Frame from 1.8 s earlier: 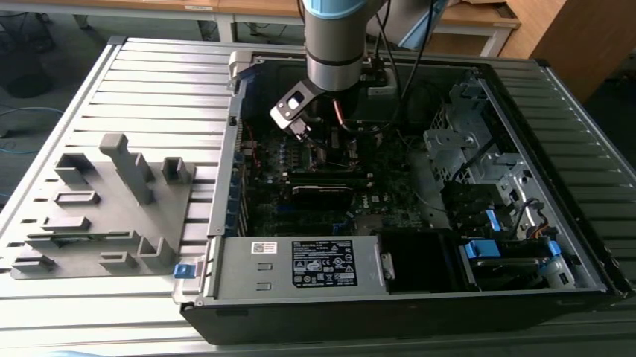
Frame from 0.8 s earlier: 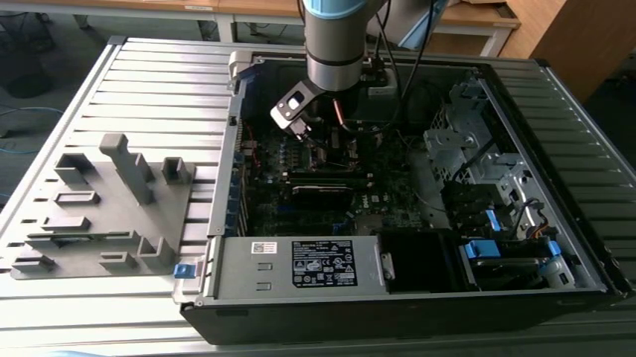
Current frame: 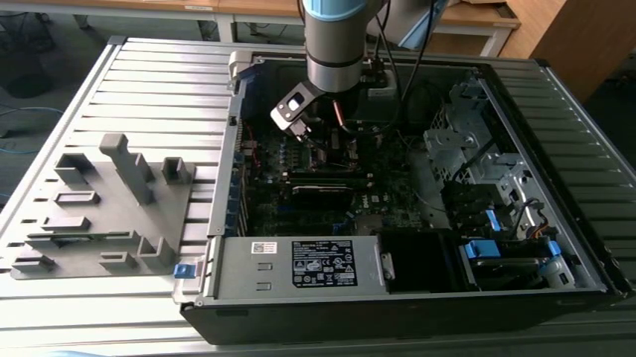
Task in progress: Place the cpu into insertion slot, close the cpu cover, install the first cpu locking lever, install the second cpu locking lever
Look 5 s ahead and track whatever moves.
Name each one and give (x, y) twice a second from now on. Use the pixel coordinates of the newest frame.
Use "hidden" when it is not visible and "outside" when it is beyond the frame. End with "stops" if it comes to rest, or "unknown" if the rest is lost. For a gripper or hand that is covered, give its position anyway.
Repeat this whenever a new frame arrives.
metal CPU locking lever: (341, 166) (341, 166) (341, 166) (341, 165) (342, 165) (343, 164) (369, 157) stops

